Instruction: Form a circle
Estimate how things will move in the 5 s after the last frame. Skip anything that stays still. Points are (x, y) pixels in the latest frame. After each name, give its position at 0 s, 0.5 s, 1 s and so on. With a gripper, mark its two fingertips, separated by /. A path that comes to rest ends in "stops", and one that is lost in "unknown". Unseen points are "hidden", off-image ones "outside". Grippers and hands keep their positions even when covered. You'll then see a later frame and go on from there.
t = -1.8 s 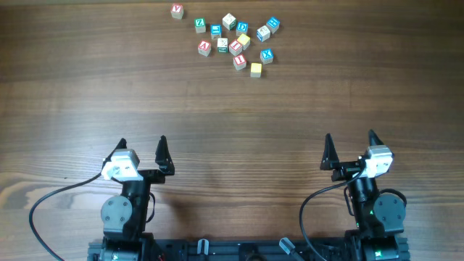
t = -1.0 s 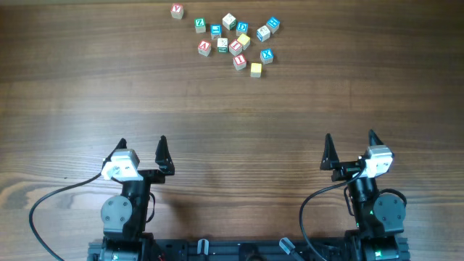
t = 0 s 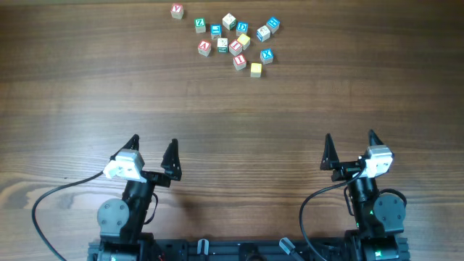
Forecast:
robot's left gripper: (138, 135)/(174, 139) (110, 95)/(156, 93) (135, 52)/(175, 41) outside (175, 2)/(176, 2) (203, 51)/(209, 51) (199, 36)/(212, 35) (197, 45)/(212, 44) (200, 49)/(211, 48) (200, 43)/(213, 42) (202, 43)/(210, 43)

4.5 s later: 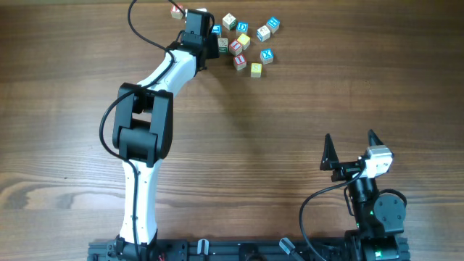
red letter A block: hidden hidden hidden hidden hidden hidden hidden (214, 89) (232, 100) (237, 111) (239, 118)
robot's left gripper: (200, 43)/(213, 42) (202, 43)/(210, 43) (196, 44)/(208, 43) (196, 39)/(211, 38) (188, 41)/(201, 39) (191, 39)/(199, 38) (188, 46)/(195, 45) (206, 82)/(214, 82) (235, 97)/(242, 97) (238, 106)/(248, 106) (237, 110)/(249, 111)

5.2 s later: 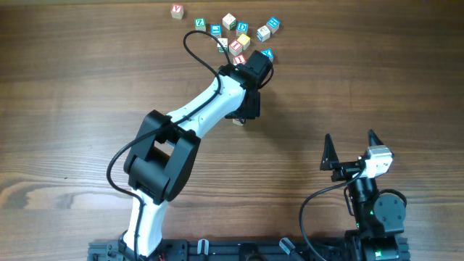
red letter A block: (239, 119) (240, 120) (238, 118) (219, 105) (197, 102) (196, 102) (195, 102) (195, 101) (193, 99) stops
robot's left gripper: (236, 112)/(247, 112) (235, 116)/(247, 116) (238, 117)/(246, 117) (213, 100)/(220, 99) (189, 101)/(203, 97) (191, 100)/(201, 97) (186, 99)/(198, 94) (191, 98)/(199, 94) (183, 99)/(199, 90) (191, 49)/(191, 49) (156, 55)/(187, 41)

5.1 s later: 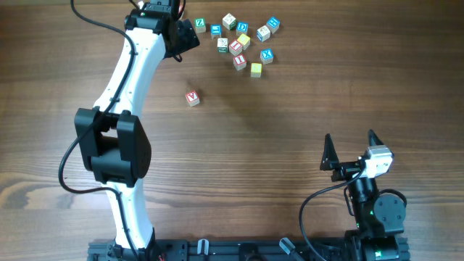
robot's left gripper: (156, 55)/(188, 41) (156, 55)/(188, 41) (156, 55)/(188, 41) (156, 55)/(188, 41) (156, 55)/(188, 41) (156, 55)/(188, 41) (102, 61)/(130, 40) (92, 64)/(118, 42) stops
robot's right gripper: (328, 135)/(367, 130) (328, 135)/(367, 130) (328, 135)/(367, 130) (328, 135)/(367, 130) (328, 135)/(368, 130) (328, 135)/(367, 130) (328, 135)/(367, 130) (328, 135)/(368, 130) (324, 132)/(364, 122) (315, 53)/(355, 44) (266, 42)/(294, 43)

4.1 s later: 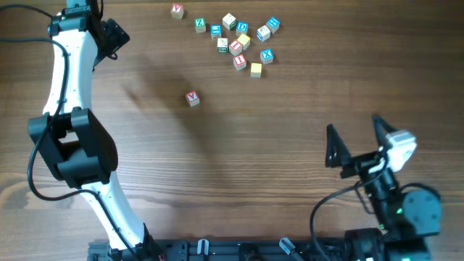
robot's right gripper: (330, 124)/(371, 113) (307, 40)/(345, 35) (264, 48)/(282, 51) (243, 66)/(264, 65) (248, 66)/(264, 65) (251, 64)/(263, 64) (252, 68)/(265, 67) (254, 69)/(264, 69) (249, 64)/(258, 63) (206, 92)/(215, 90) (218, 97)/(227, 96)

